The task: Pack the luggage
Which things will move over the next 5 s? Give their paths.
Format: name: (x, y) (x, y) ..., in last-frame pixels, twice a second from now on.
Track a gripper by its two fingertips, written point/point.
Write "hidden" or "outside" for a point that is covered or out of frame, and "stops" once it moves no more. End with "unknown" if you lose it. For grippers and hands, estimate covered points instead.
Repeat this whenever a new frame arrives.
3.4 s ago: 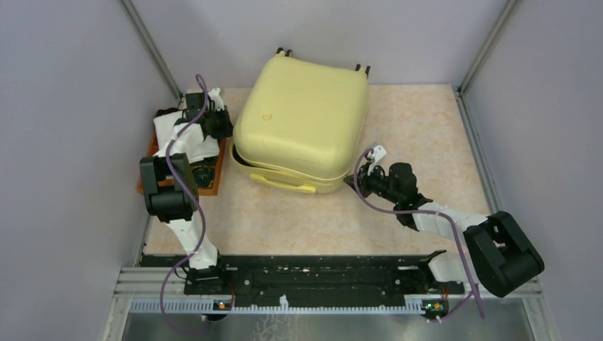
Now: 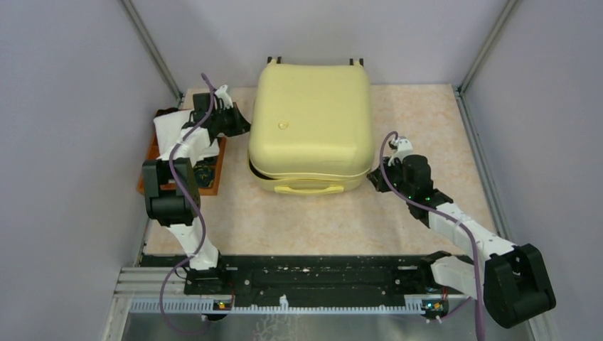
pale yellow hard-shell suitcase: (312, 128) (310, 130) (309, 132) (307, 136) (304, 140) (309, 137) (314, 133) (313, 136) (312, 138) (310, 137) (306, 136)
robot's left gripper: (254, 129)/(254, 129) (253, 134)/(253, 134) (247, 138)/(247, 138) (241, 139)/(241, 139) (245, 143)/(246, 142) (246, 140)/(258, 134) (276, 148)/(281, 142) (277, 152)/(279, 148) (274, 151)/(275, 147) (269, 149)/(269, 144) (267, 145)/(267, 140)
robot's right gripper: (368, 175)/(368, 175) (363, 185)/(363, 185) (368, 175)/(368, 175) (352, 193)/(353, 193) (364, 187)/(364, 187) (370, 182)/(370, 182) (368, 186)/(368, 186) (359, 193)/(365, 191) (359, 196)/(367, 193) (365, 192)/(380, 190) (358, 191)/(369, 185)

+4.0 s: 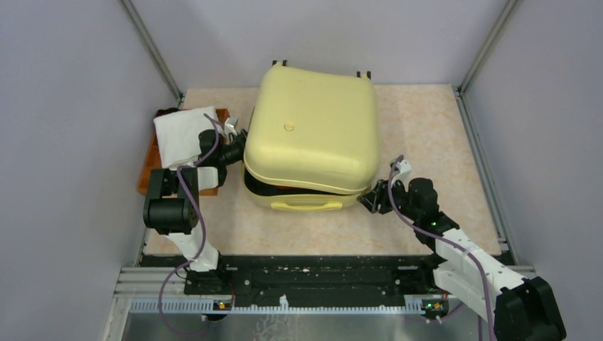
robot's left gripper: (274, 151)/(275, 147) (269, 149)/(269, 145) (267, 145)/(267, 140) (267, 145)/(267, 140) (267, 145)/(268, 140) (269, 145)/(269, 142) (274, 149)/(274, 147) (275, 154)/(276, 152) (259, 142)/(268, 138) (250, 137)/(263, 136) (244, 133)/(259, 134)
robot's right gripper: (359, 196)/(367, 193) (365, 192)/(380, 190) (358, 191)/(369, 185) (360, 189)/(362, 188) (365, 190)/(365, 190) (361, 195)/(361, 195) (347, 207)/(347, 207) (345, 208)/(345, 208) (349, 208)/(349, 207) stops

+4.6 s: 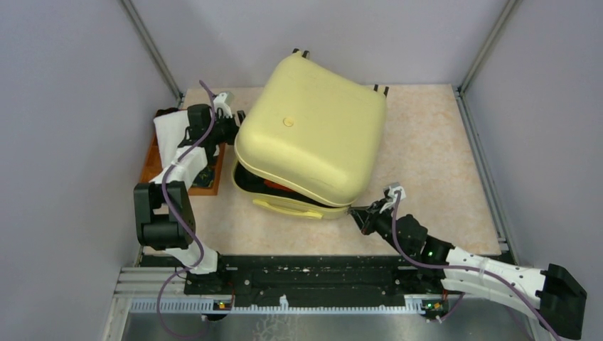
pale yellow hard-shell suitcase: (309, 138) (309, 142) (309, 145) (307, 145) (305, 145) (303, 141) (300, 138) (325, 139) (329, 139) (319, 140) (306, 141)
robot's left gripper: (248, 133)/(262, 133) (244, 136)/(259, 137) (249, 142)/(257, 142) (251, 140)/(255, 138) (247, 138)/(251, 136) (244, 145)/(248, 144) (244, 144)/(248, 143) (264, 156)/(266, 155) (266, 160)/(266, 160) (253, 152)/(253, 152) (235, 146)/(235, 146)
robot's right gripper: (350, 207)/(351, 207) (351, 207)/(351, 207) (352, 209)/(352, 209) (349, 209)/(349, 209) (339, 210)/(339, 210) (354, 187)/(354, 187) (349, 192)/(350, 192) (352, 194)/(364, 192) (370, 191)/(385, 191) (389, 166)/(407, 169) (370, 189)/(383, 187)

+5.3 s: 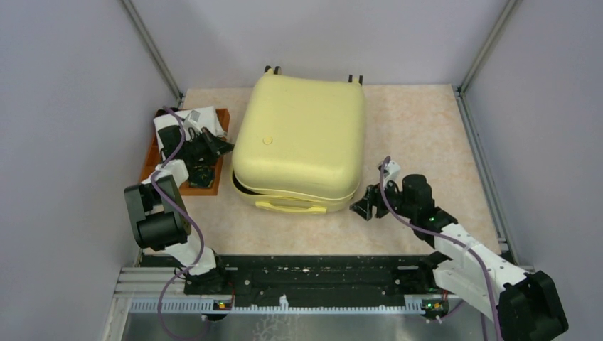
pale yellow hard-shell suitcase: (299, 142) (298, 143) (298, 143) (308, 140) (319, 136) (321, 136) (322, 136) stops
robot's left gripper: (234, 146)/(234, 146) (234, 146)/(234, 146) (238, 149)/(238, 149) (241, 148)/(241, 148) (257, 154)/(257, 154) (244, 138)/(253, 133) (246, 108)/(250, 102) (244, 69)/(256, 70) (241, 76)/(258, 91) (248, 69)/(256, 91) (252, 56)/(260, 77)
robot's right gripper: (351, 205)/(363, 198) (347, 201)/(355, 195) (345, 207)/(345, 206) (335, 212)/(335, 212) (362, 189)/(366, 189) (367, 182)/(385, 180) (389, 175)/(407, 179) (386, 177)/(404, 182) (387, 178)/(405, 182) (387, 177)/(403, 182) (384, 177)/(399, 181)

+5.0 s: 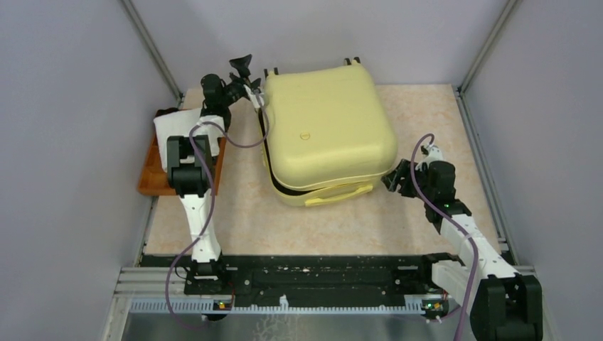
robot's left gripper: (253, 57)/(261, 78) (244, 82)/(257, 92) (262, 120)/(266, 112) (263, 117)/(266, 107) (260, 95)/(269, 94) (268, 115)/(273, 108) (270, 115)/(275, 107) (274, 106)/(277, 96) (275, 102)/(277, 93) (278, 97)/(279, 90) (279, 97)/(280, 90)
robot's right gripper: (383, 177)/(398, 181) (377, 179)/(391, 180) (377, 177)/(392, 179) (377, 176)/(392, 178) (377, 177)/(392, 178) (378, 176)/(393, 177) (377, 176)/(393, 177) (365, 182)/(383, 179) (336, 187)/(352, 180) (314, 194)/(328, 177) (320, 187)/(330, 166)

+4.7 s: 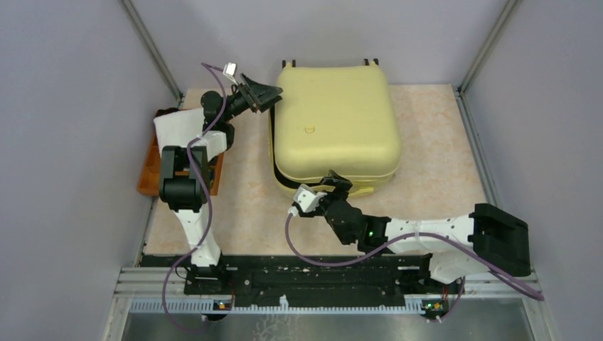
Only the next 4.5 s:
robot's left gripper: (281, 97)/(282, 89) (273, 100)/(276, 93) (271, 120)/(275, 114) (268, 130)/(272, 124) (268, 132)/(273, 127) (268, 136)/(274, 130) (268, 130)/(272, 124) (264, 131)/(268, 125) (252, 131)/(258, 129) (250, 135)/(257, 132)
robot's right gripper: (316, 189)/(330, 170) (321, 186)/(330, 165) (321, 175)/(330, 155) (328, 164)/(342, 143) (330, 174)/(341, 150) (324, 176)/(330, 151) (323, 165)/(333, 141) (372, 159)/(401, 151) (380, 182)/(400, 184) (378, 184)/(394, 181)

